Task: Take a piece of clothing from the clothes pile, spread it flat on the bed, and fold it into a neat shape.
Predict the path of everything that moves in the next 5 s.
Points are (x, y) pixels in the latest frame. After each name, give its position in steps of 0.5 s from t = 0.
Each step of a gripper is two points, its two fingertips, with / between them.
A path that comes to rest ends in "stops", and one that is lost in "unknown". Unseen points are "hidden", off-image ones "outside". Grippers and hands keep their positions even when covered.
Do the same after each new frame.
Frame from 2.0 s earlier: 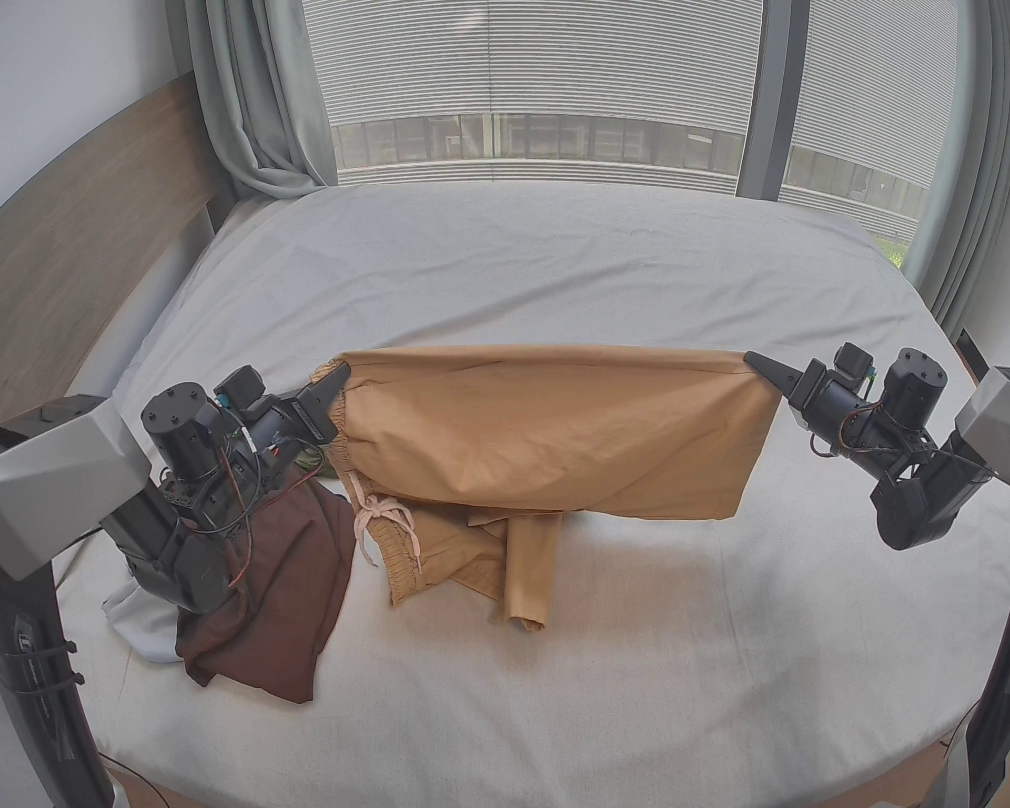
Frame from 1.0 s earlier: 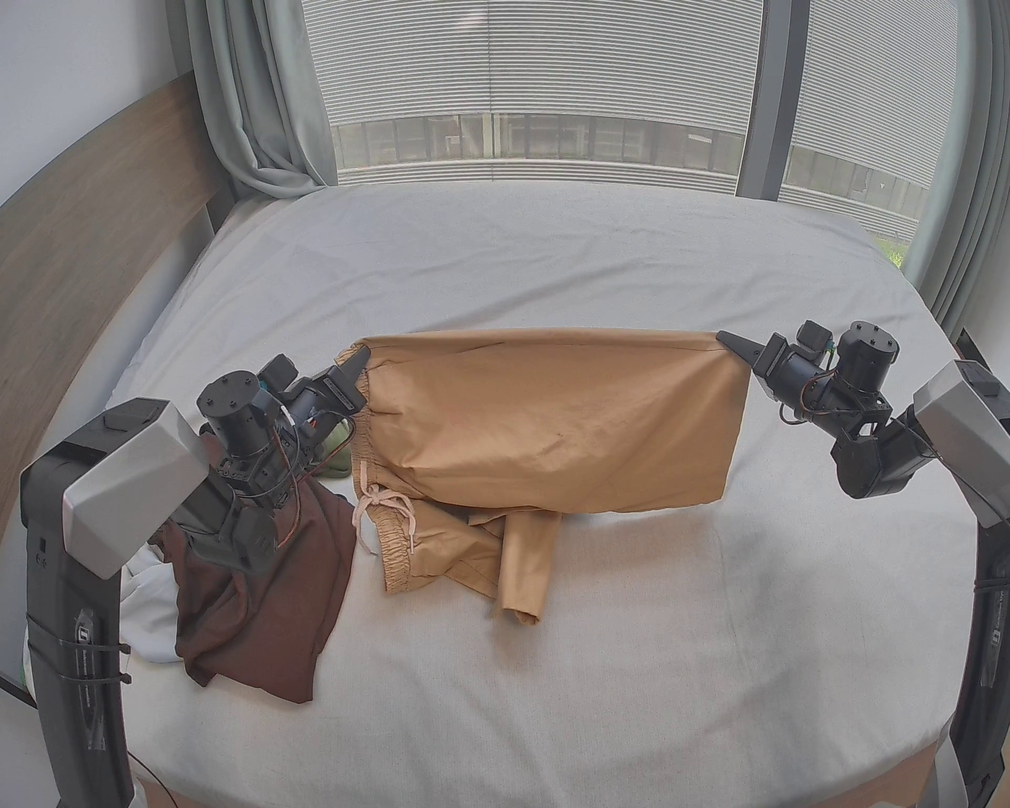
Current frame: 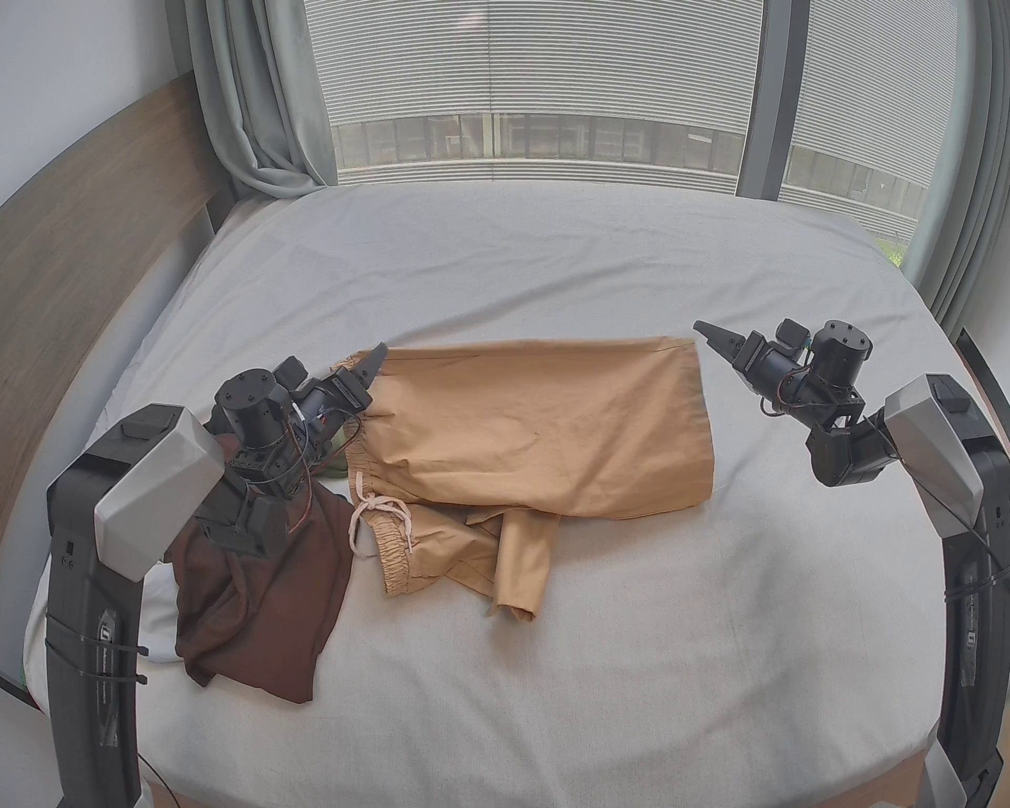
tan drawstring shorts: (518, 451) (507, 472) (504, 478) (503, 478) (503, 478) (503, 478) (503, 478) (503, 479) (503, 480) (507, 485) (511, 490)
robot's left gripper: (355, 362)/(381, 348) (343, 394)/(388, 365) (324, 416)/(377, 393) (319, 457)/(374, 446) (328, 520)/(381, 521) (343, 545)/(397, 550) (344, 546)/(398, 550) (350, 554)/(404, 559) (351, 553)/(405, 558) (350, 548)/(404, 552) (351, 545)/(404, 549)
robot's right gripper: (699, 325)/(712, 339) (694, 363)/(720, 382) (671, 420)/(700, 432) (632, 479)/(664, 485) (596, 524)/(630, 526) (554, 560)/(593, 562) (524, 579)/(563, 586) (512, 567)/(550, 579) (525, 580)/(527, 581) (555, 610)/(557, 610) (600, 613)/(602, 613)

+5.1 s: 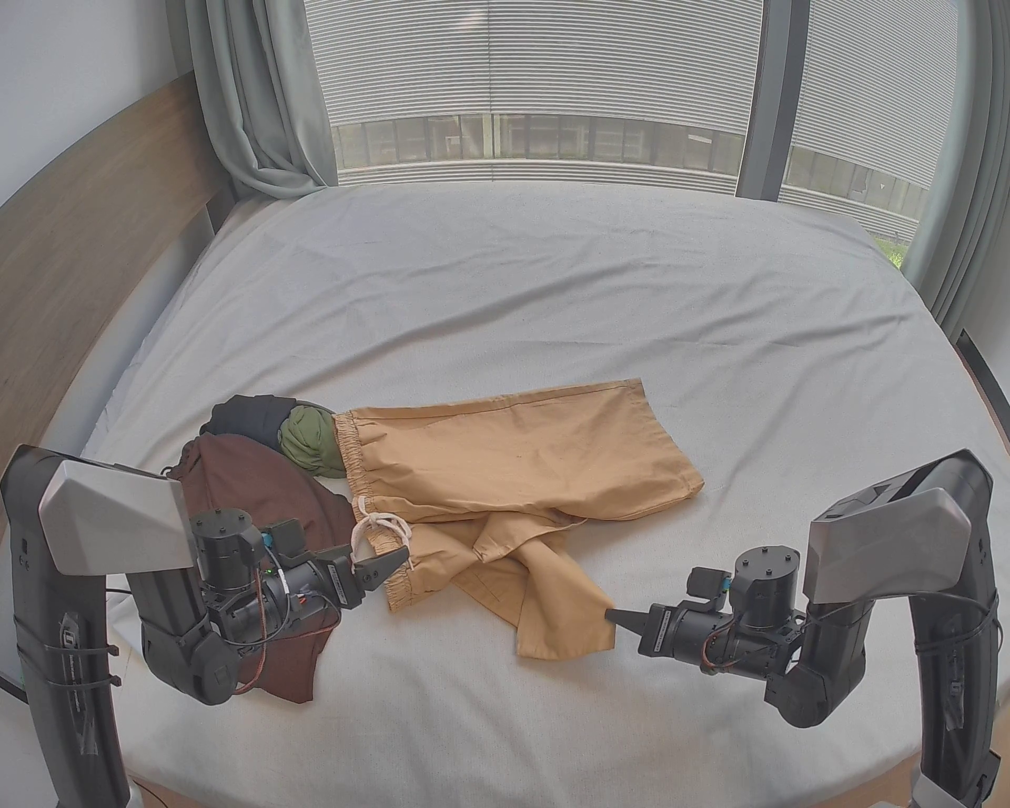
robot's right gripper: (608, 610)/(611, 610) (604, 598)/(631, 600) (531, 544)/(584, 540) (459, 540)/(515, 546) (450, 558)/(504, 566) (458, 539)/(505, 547) (492, 545)/(495, 545) (547, 534)/(550, 535) (654, 484)/(656, 485) (700, 489)/(702, 491) (703, 478)/(737, 496)

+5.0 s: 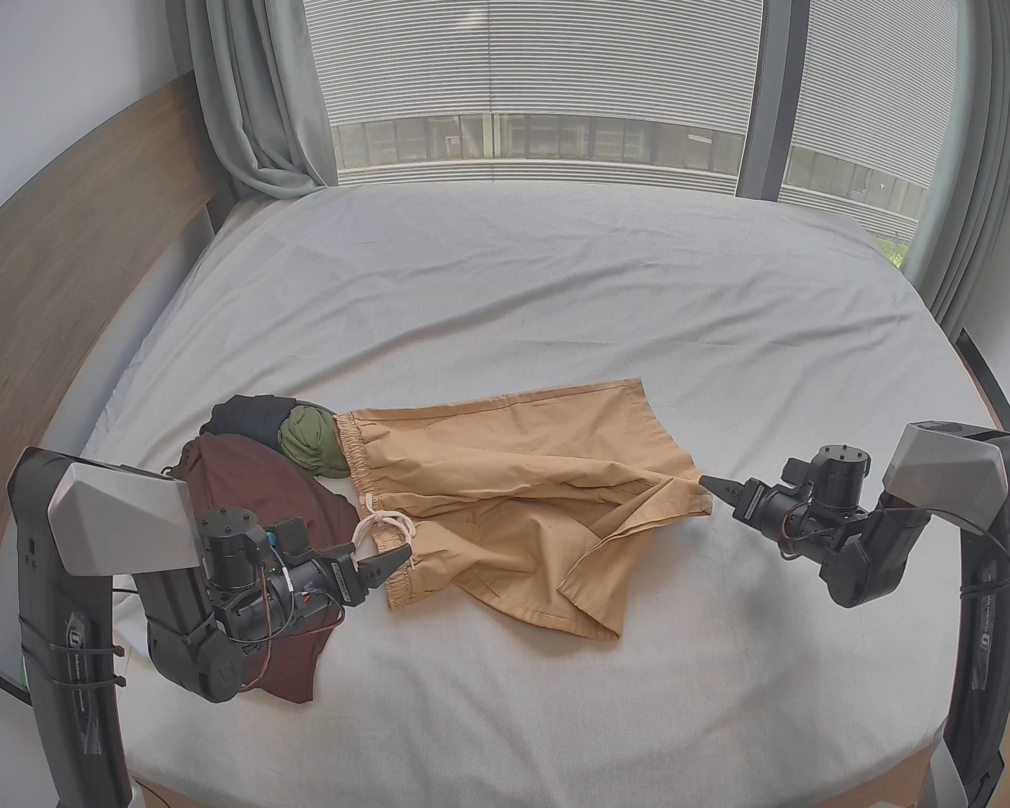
tan drawstring shorts: (522, 496) (522, 496) (522, 496) (522, 496) (522, 496) (524, 496) (530, 501) (540, 510) stops
robot's left gripper: (353, 543)/(407, 547) (357, 550)/(410, 551) (361, 551)/(413, 551) (359, 548)/(412, 548) (359, 547)/(411, 547) (358, 545)/(410, 545) (358, 544)/(411, 544) (362, 547)/(415, 548) (365, 564)/(418, 565) (374, 574)/(428, 586) (379, 569)/(434, 589)
robot's right gripper: (703, 478)/(737, 496) (700, 493)/(739, 509) (627, 520)/(674, 536) (585, 491)/(634, 516) (590, 502)/(640, 526) (621, 527)/(623, 528) (678, 535)/(679, 536) (744, 533)/(745, 534) (721, 507)/(761, 530) (722, 516)/(762, 539) (722, 515)/(762, 538)

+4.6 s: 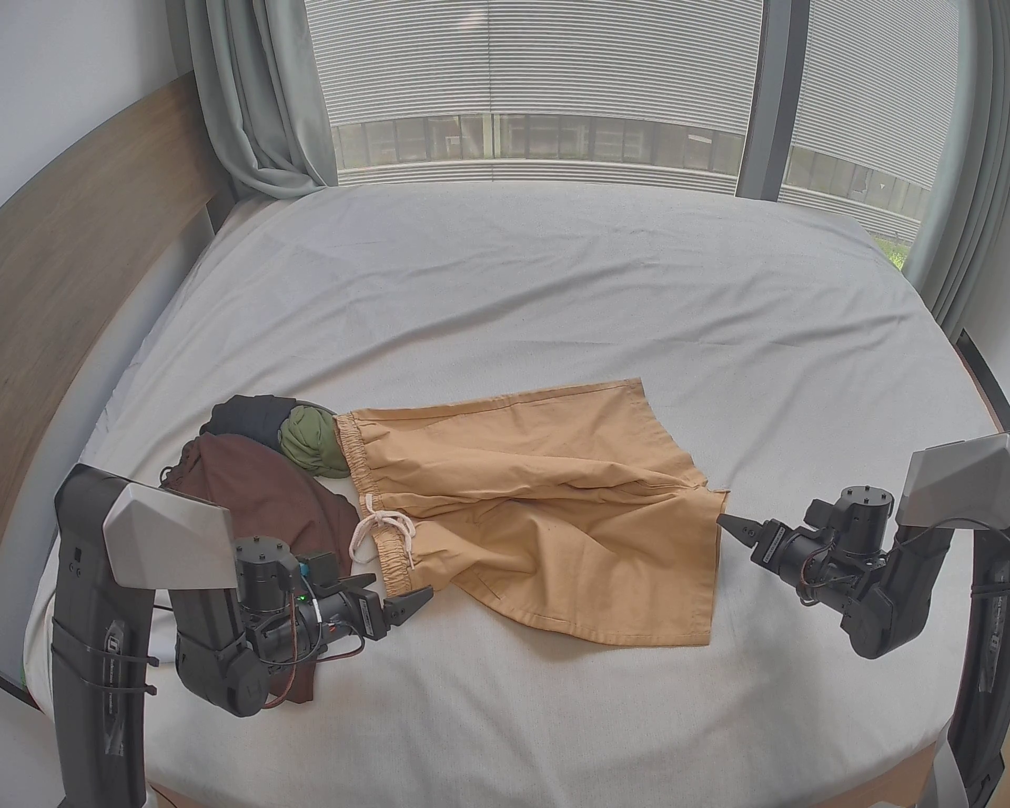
tan drawstring shorts: (540, 510) (540, 510) (540, 510) (540, 510) (540, 510) (540, 510) (540, 510) (540, 510) (539, 514) (536, 531) (538, 556)
robot's left gripper: (375, 575)/(429, 588) (380, 572)/(435, 592) (389, 579)/(430, 595) (407, 584)/(412, 586) (406, 579)/(411, 581) (407, 579)/(411, 580) (407, 578)/(411, 579) (405, 577)/(409, 578) (399, 575)/(404, 575) (375, 599)/(379, 600) (361, 645)/(365, 646)
robot's right gripper: (722, 516)/(762, 539) (722, 515)/(762, 538) (720, 516)/(760, 539) (714, 534)/(754, 554) (691, 587)/(734, 598) (665, 613)/(710, 621) (660, 628)/(702, 636) (682, 633)/(684, 634) (693, 633)/(696, 633) (712, 646)/(715, 647) (725, 673)/(728, 673)

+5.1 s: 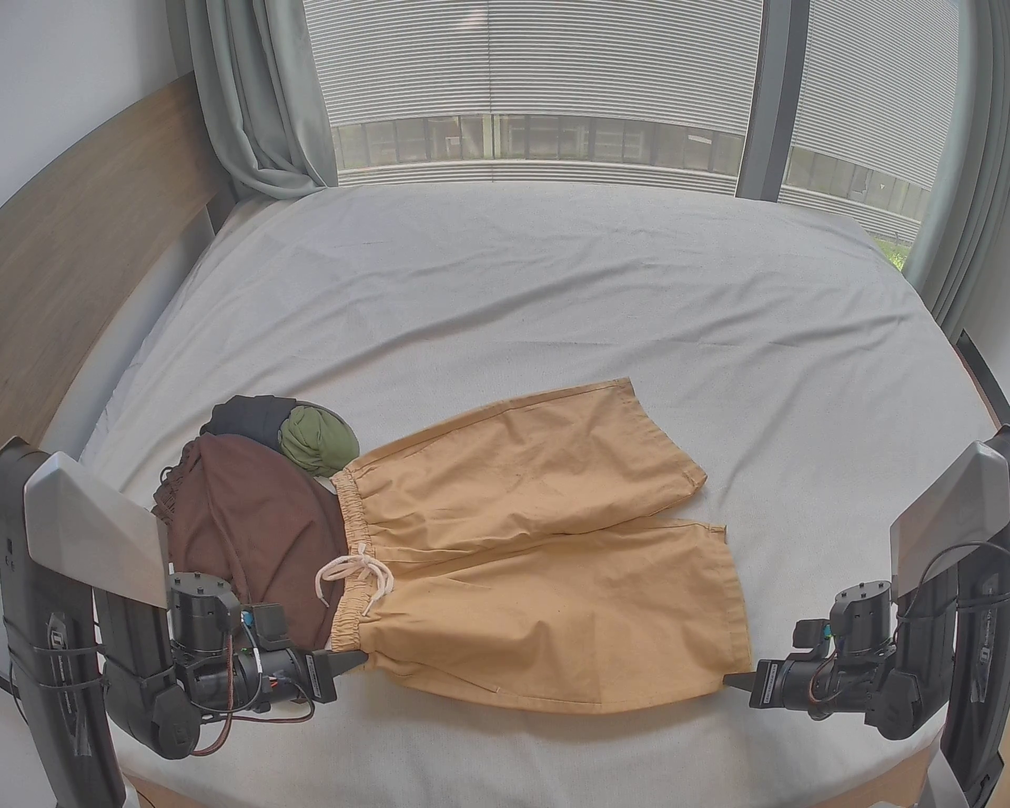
robot's left gripper: (360, 651)/(365, 652) (363, 677)/(367, 678) (354, 680)/(368, 682) (337, 674)/(390, 681) (341, 677)/(393, 685) (364, 683)/(368, 683) (365, 684)/(369, 684) (365, 684)/(369, 684) (365, 681)/(369, 682) (354, 688)/(358, 689) (349, 678)/(354, 679)
robot's right gripper: (727, 676)/(730, 676) (737, 678)/(740, 678) (723, 684)/(751, 685) (715, 677)/(763, 679) (715, 675)/(763, 678) (715, 668)/(762, 671) (709, 671)/(755, 674) (717, 676)/(738, 678) (728, 678)/(730, 678) (731, 679)/(734, 679) (737, 665)/(739, 664)

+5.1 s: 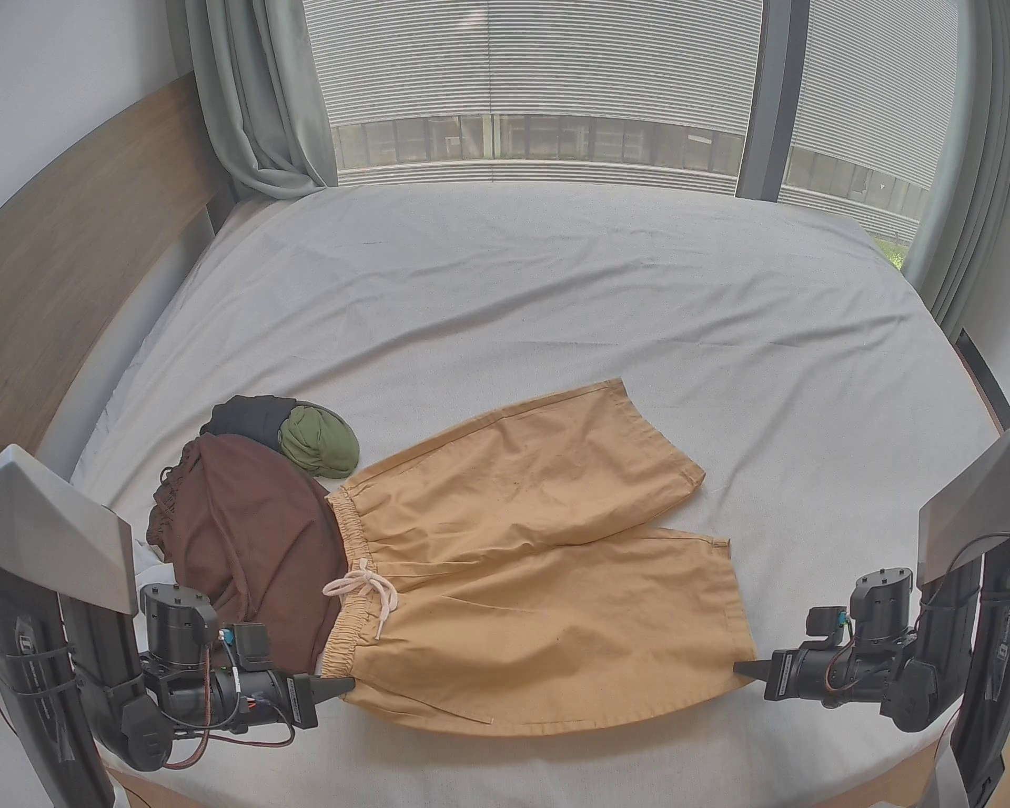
tan drawstring shorts: (537, 576) (537, 582) (538, 563) (538, 537) (537, 517) (539, 502) (542, 496) (537, 494) (529, 492) (521, 495) (513, 502)
robot's left gripper: (348, 681)/(352, 682) (341, 698)/(346, 699) (350, 624)/(354, 625) (366, 580)/(369, 577) (370, 548)/(373, 544) (370, 529)/(372, 524) (361, 511)/(363, 507) (351, 508)/(353, 504) (339, 514)/(341, 509) (334, 515)/(336, 510) (328, 523)/(336, 506)
robot's right gripper: (737, 664)/(740, 663) (748, 664)/(750, 664) (754, 593)/(756, 593) (754, 523)/(756, 523) (749, 473)/(751, 474) (741, 434)/(743, 435) (719, 385)/(721, 386) (696, 367)/(698, 368) (670, 363)/(673, 364) (660, 373)/(662, 374) (651, 377)/(657, 379)

